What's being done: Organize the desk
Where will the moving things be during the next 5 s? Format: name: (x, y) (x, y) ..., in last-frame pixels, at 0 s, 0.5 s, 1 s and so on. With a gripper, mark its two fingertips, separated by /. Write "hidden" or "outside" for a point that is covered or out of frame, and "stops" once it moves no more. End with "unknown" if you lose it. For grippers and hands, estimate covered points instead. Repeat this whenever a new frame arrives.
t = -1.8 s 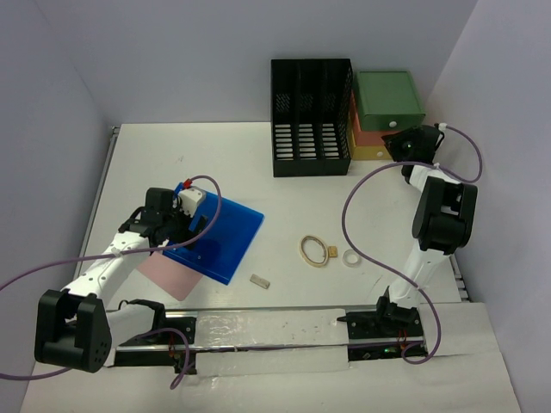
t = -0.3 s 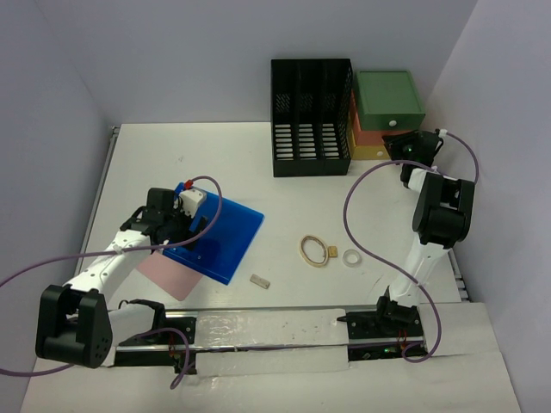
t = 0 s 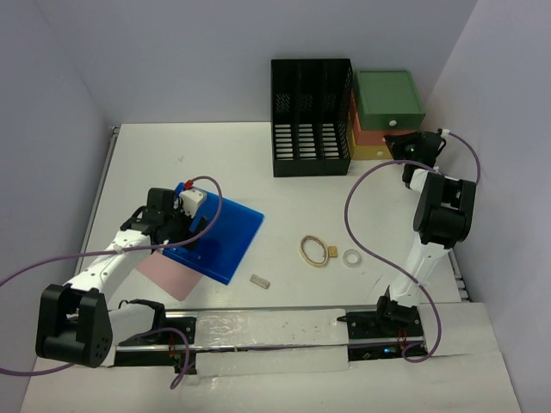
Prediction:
orange drawer: (384, 137) (384, 137) (384, 137) (384, 137) (384, 137) (384, 137) (384, 137) (384, 137) (385, 144) (386, 152) (386, 152)
robot's right gripper: (387, 138)/(388, 141) (388, 142)/(388, 142) (387, 157)/(388, 160) (387, 140)/(388, 148) (388, 134)/(388, 141) (387, 135)/(387, 141) (386, 137)/(386, 140) (386, 138)/(386, 141) (387, 152)/(387, 156) (385, 166)/(387, 178) (375, 171)/(387, 181)

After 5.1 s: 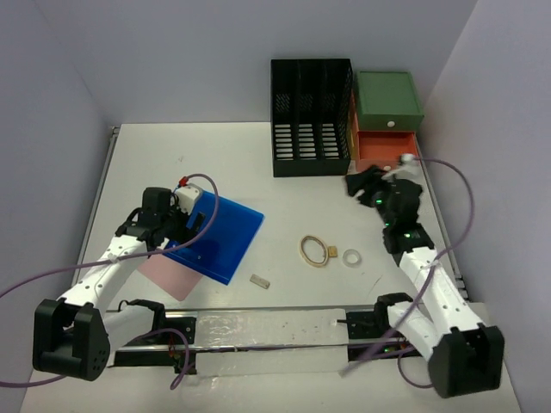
long grey eraser: (260, 281) (260, 281) hidden hidden (350, 148) (388, 137) (387, 144) (381, 149) stops
robot's left gripper: (170, 220)/(195, 234) (167, 219)/(192, 232) (163, 218)/(189, 231) (163, 218)/(189, 230) (163, 218)/(189, 230) (166, 201)/(191, 216) (168, 219)/(193, 233) (163, 216)/(189, 229) (159, 214)/(186, 226) stops
robot's right gripper: (346, 176)/(361, 182) (258, 273)/(271, 258) (252, 290)/(263, 275) (258, 276)/(261, 273) (361, 142)/(364, 144) (389, 136)/(390, 139) (386, 137)/(394, 150) (327, 148)/(342, 153) (329, 236)/(343, 238) (331, 248)/(344, 250) (328, 251)/(339, 252)

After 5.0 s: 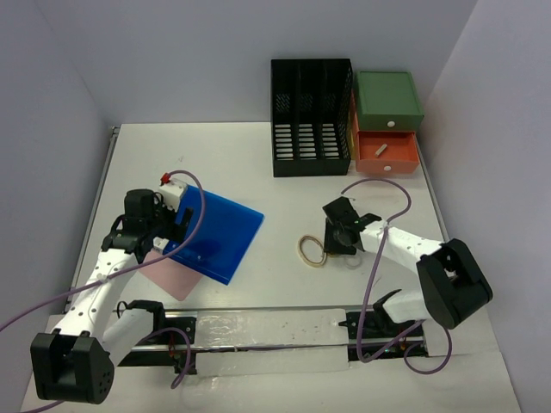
orange drawer: (386, 152) (386, 152) (386, 152) (386, 152) (386, 152) (386, 152) (386, 152) (385, 149) (383, 140) stops
small tan eraser: (332, 251) (329, 246) (390, 114) (389, 140) (383, 158) (383, 158) (383, 157) (383, 155) hidden hidden hidden
robot's left gripper: (158, 214)/(185, 226) (158, 214)/(185, 226) (162, 216)/(188, 229) (193, 175)/(215, 194) (204, 206)/(223, 225) (196, 205)/(217, 224) (187, 215)/(209, 233) (187, 218)/(209, 235) (187, 222)/(208, 239) stops
robot's right gripper: (328, 251)/(340, 252) (327, 240)/(331, 241) (394, 110)/(397, 113) (393, 136)/(395, 140) (388, 134)/(398, 148) (393, 139)/(404, 151) (385, 181)/(388, 185) (388, 165)/(389, 168) (391, 142)/(392, 144) (388, 143)/(390, 146) (381, 154)/(383, 161)

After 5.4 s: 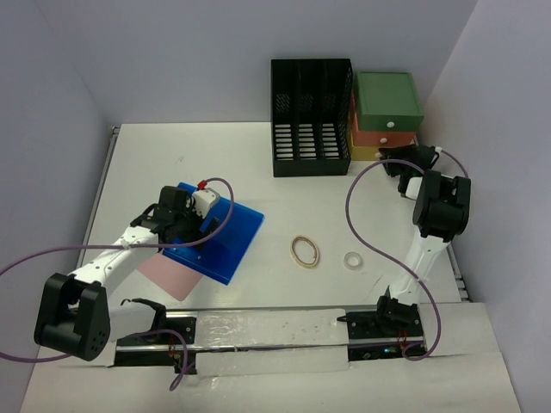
yellow drawer: (379, 151) (379, 151) (379, 151) (379, 151) (379, 151) (379, 151) (379, 151) (379, 151) (379, 153) (379, 161) (379, 167)
robot's right gripper: (381, 150)/(382, 157) (382, 157)/(382, 165) (384, 153)/(383, 161) (382, 156)/(380, 164) (382, 153)/(380, 160) (380, 152)/(378, 158) (379, 151)/(377, 156) (379, 152)/(378, 155) (379, 154)/(377, 157) (379, 169)/(377, 172) (380, 183)/(378, 191)

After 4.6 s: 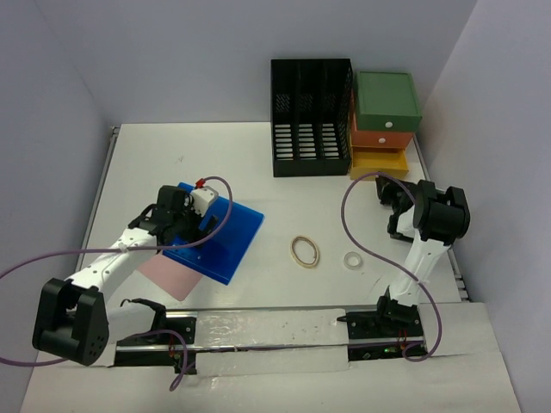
large beige tape ring: (305, 251) (305, 251) (305, 251) (305, 251) (301, 252) (300, 228) (335, 183) (382, 164) (394, 161) (393, 161) (386, 169)
robot's left gripper: (185, 220)/(207, 237) (184, 217)/(206, 233) (157, 211)/(185, 224) (96, 243)/(129, 241) (102, 246)/(135, 243) (104, 243)/(137, 241) (103, 242)/(136, 240) (105, 243)/(138, 241) stops
robot's right gripper: (380, 174)/(379, 177) (379, 184)/(376, 196) (360, 170)/(368, 181) (310, 227)/(322, 226) (309, 251)/(316, 250) (308, 250)/(308, 250) (364, 165)/(364, 165) (394, 178)/(394, 178) (403, 176)/(403, 176) (396, 173)/(396, 173) (389, 170)/(391, 177)

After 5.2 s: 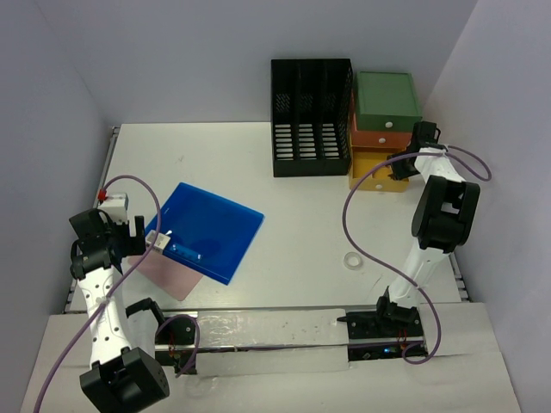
small clear tape roll: (353, 260) (353, 260) (353, 260) (353, 260) (351, 260) hidden hidden hidden (359, 169) (360, 168) hidden
robot's left gripper: (109, 242)/(141, 241) (109, 242)/(141, 241) (161, 205)/(187, 218) (164, 226)/(190, 241) (161, 229)/(187, 244) (159, 230)/(185, 244) stops
robot's right gripper: (387, 167)/(390, 175) (352, 166)/(360, 172) (336, 245)/(346, 247) (343, 259)/(354, 259) (343, 258)/(343, 258) (352, 144)/(352, 144) (359, 159)/(359, 159) (355, 164)/(361, 166) (370, 157)/(375, 161) (373, 196)/(375, 200) (379, 174)/(380, 177)

